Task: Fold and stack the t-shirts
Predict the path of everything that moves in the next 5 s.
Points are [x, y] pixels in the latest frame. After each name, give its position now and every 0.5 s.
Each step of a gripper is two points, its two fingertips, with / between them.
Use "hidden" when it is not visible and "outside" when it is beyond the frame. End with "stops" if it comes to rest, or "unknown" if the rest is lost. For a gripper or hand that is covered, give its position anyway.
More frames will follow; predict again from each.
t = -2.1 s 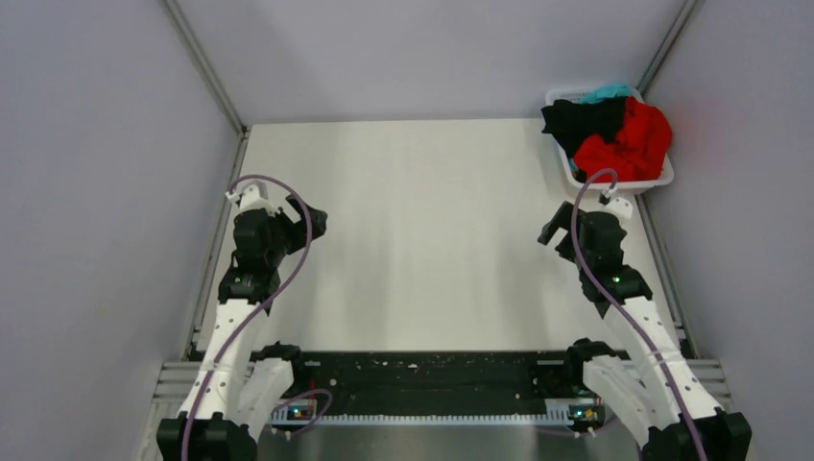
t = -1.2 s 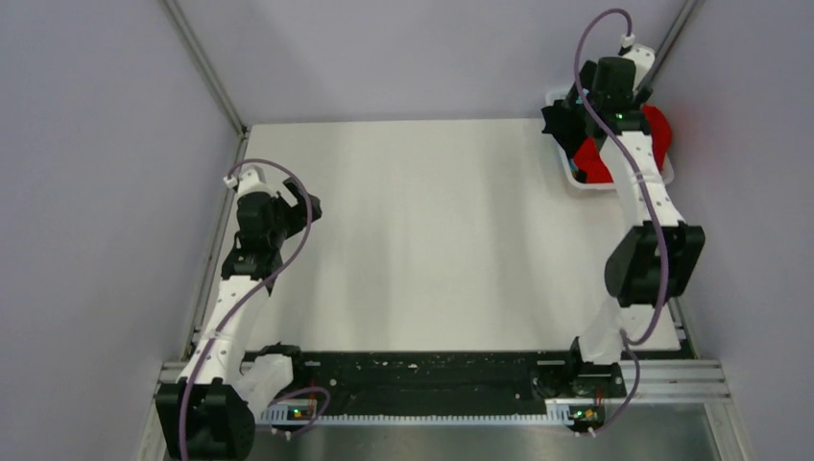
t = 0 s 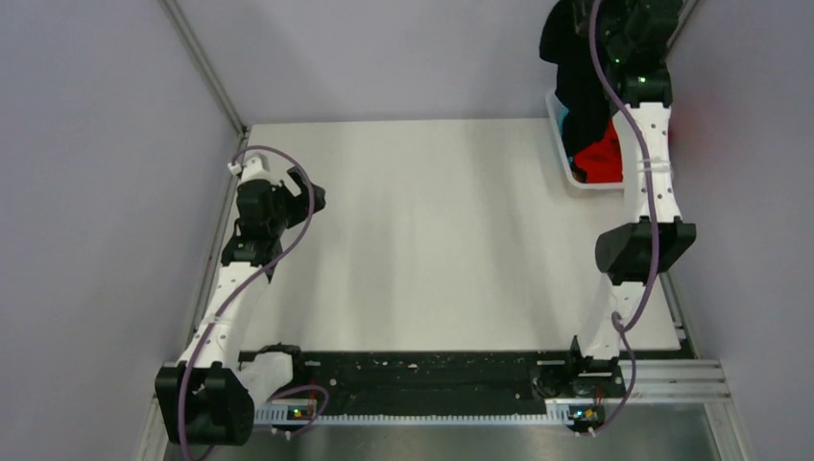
black t-shirt: [581, 66] [411, 117] [411, 250] [411, 261] [411, 261] [411, 263] [404, 259] [388, 226] [375, 136] [385, 84] [406, 166]
robot's left gripper: [291, 206]/[321, 189] [279, 209]/[309, 190] [263, 243]/[292, 217] [293, 255]/[318, 231] [315, 229]/[334, 212] [334, 223]/[334, 223] [323, 211]/[323, 211] [293, 155]/[294, 155] [257, 31]/[257, 31] [281, 6]/[282, 6] [325, 247]/[332, 244]
robot's right gripper: outside [414, 15]/[415, 14] [494, 186]/[527, 186] [507, 209]/[545, 210] [456, 233]/[489, 229] [457, 218]/[482, 219] [481, 210]/[481, 210] [492, 165]/[493, 165] [503, 76]/[504, 75] [509, 39]/[509, 39] [498, 212]/[517, 208]

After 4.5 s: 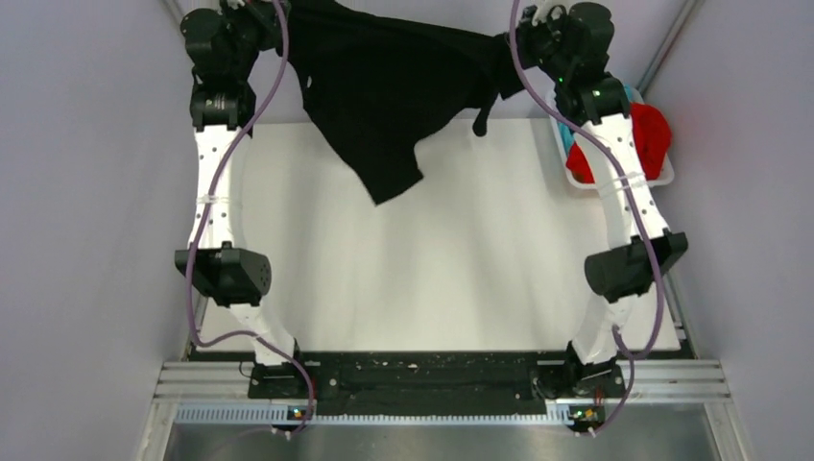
black t-shirt: [384, 79] [404, 160] [422, 232] [422, 232] [419, 224] [409, 225] [407, 207] [402, 200] stops
robot's left gripper: [281, 2]/[281, 2] [328, 236]/[332, 235] [302, 254]/[329, 235] [339, 245]/[364, 227] [343, 229]/[367, 211] [334, 228]/[359, 211] [336, 187]/[360, 169] [310, 199]/[338, 181] [296, 293]/[323, 270] [305, 275]/[323, 257] [317, 266]/[317, 266]
robot's right gripper: [508, 33]/[509, 33] [502, 204]/[518, 200] [510, 238]/[547, 246] [522, 261]/[553, 275] [536, 243]/[537, 243] [543, 262]/[544, 262] [537, 204]/[564, 213] [533, 218]/[571, 226] [521, 223]/[556, 230] stops

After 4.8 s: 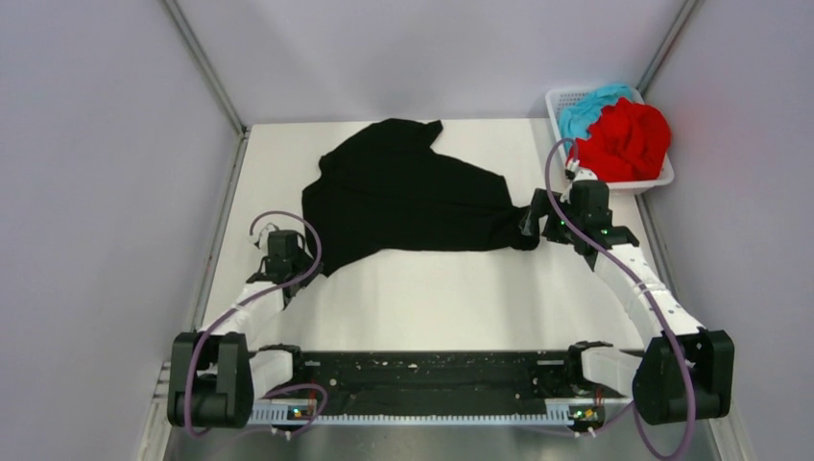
black t-shirt: [402, 200] [402, 200] [402, 200] [404, 196] [438, 175] [341, 221] [392, 246] [416, 270] [418, 279] [418, 279] [417, 257]
robot's left gripper: [318, 267]/[318, 266] [317, 260]/[317, 260] [316, 253]/[316, 253] [309, 232]/[309, 232] [236, 148]/[236, 148] [50, 148]/[50, 148] [153, 31]/[153, 31] [317, 129]/[336, 124] [318, 154]/[346, 142] [326, 223]/[356, 210] [332, 197]/[360, 183]
robot's right gripper: [522, 223]/[557, 230] [519, 230]/[552, 236] [526, 242]/[527, 242] [539, 222]/[539, 222] [591, 141]/[591, 141] [708, 125]/[710, 125] [669, 123]/[670, 123] [547, 162]/[561, 165] [509, 165]/[543, 172] [495, 223]/[527, 230] [498, 195]/[529, 206]

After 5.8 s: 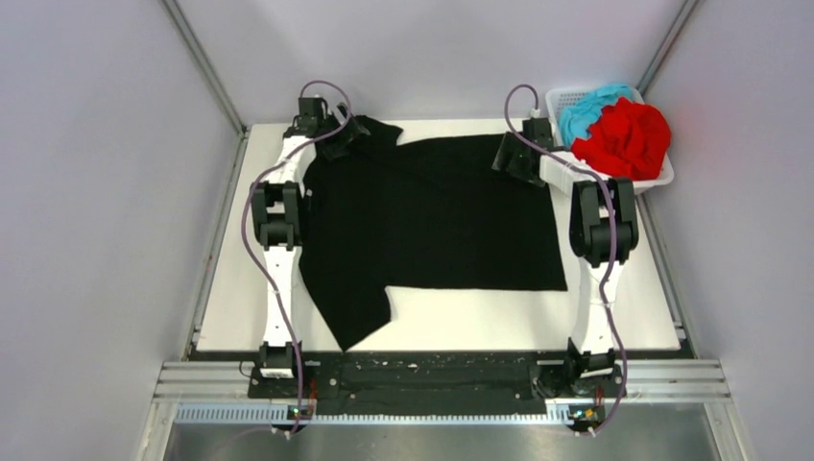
robot's left gripper: [348, 152]/[367, 134] [337, 193]/[368, 179] [324, 326]/[358, 312] [337, 349]/[353, 342] [348, 342]/[348, 342] [353, 332]/[353, 332] [351, 343]/[351, 343] [355, 363]/[355, 363] [376, 304]/[376, 304] [373, 241]/[373, 241] [345, 208]/[345, 208]
robot's right gripper: [496, 169]/[525, 180] [506, 188]/[541, 198] [528, 233]/[562, 249] [535, 238]/[569, 256] [547, 249]/[579, 271] [550, 279]/[563, 292] [553, 281]/[554, 281] [556, 294]/[557, 295] [551, 290]/[551, 291] [548, 255]/[548, 255] [549, 231]/[549, 232]

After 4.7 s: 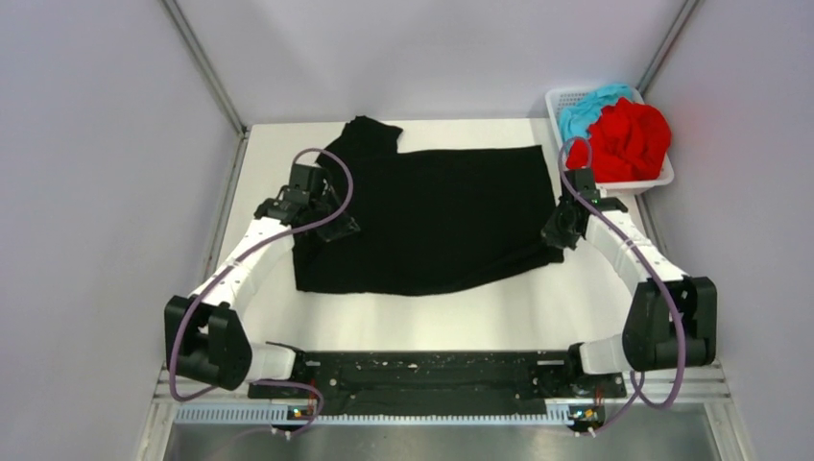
black t-shirt: [420, 215] [421, 208] [421, 204] [421, 204] [421, 204] [424, 211] [424, 248] [422, 268] stops
robot's left gripper: [357, 228]/[357, 228] [345, 201]/[345, 201] [345, 181]/[345, 181] [330, 180]/[352, 166] [331, 202]/[358, 184] [338, 237]/[363, 219] [332, 280]/[356, 258] [321, 313]/[344, 287] [306, 258]/[332, 234] [317, 162]/[346, 147] [340, 168]/[368, 162]
robot's right gripper: [548, 241]/[548, 241] [548, 227]/[549, 228] [550, 223]/[551, 223] [539, 202]/[561, 216] [506, 204]/[539, 217] [486, 227]/[519, 236] [497, 272]/[529, 287] [503, 289]/[534, 309] [518, 242]/[551, 261] [524, 210]/[560, 226] [514, 208]/[549, 221]

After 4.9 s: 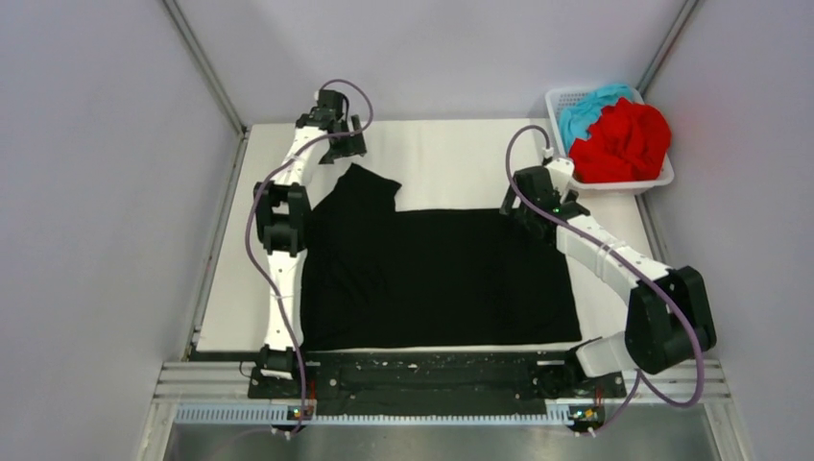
black t-shirt: [421, 270] [421, 271] [421, 272] [421, 272] [421, 272] [421, 272] [421, 273] [425, 275] [430, 280] [433, 287] [431, 295]
robot's left gripper: [334, 162]/[361, 155] [343, 173]/[365, 169] [353, 172]/[354, 172] [355, 175]/[355, 175] [359, 165]/[359, 165] [359, 170]/[359, 170] [359, 168]/[359, 168] [363, 185]/[363, 185] [350, 220]/[350, 220] [340, 236]/[340, 236] [331, 271]/[331, 271]
robot's right gripper: [514, 204]/[550, 217] [513, 212]/[548, 224] [515, 219]/[550, 232] [517, 191]/[548, 202] [527, 199]/[554, 207] [540, 213]/[555, 219] [544, 214]/[545, 214] [538, 218]/[538, 218] [538, 221]/[539, 221] [541, 220]/[542, 220] [548, 234]/[549, 234]

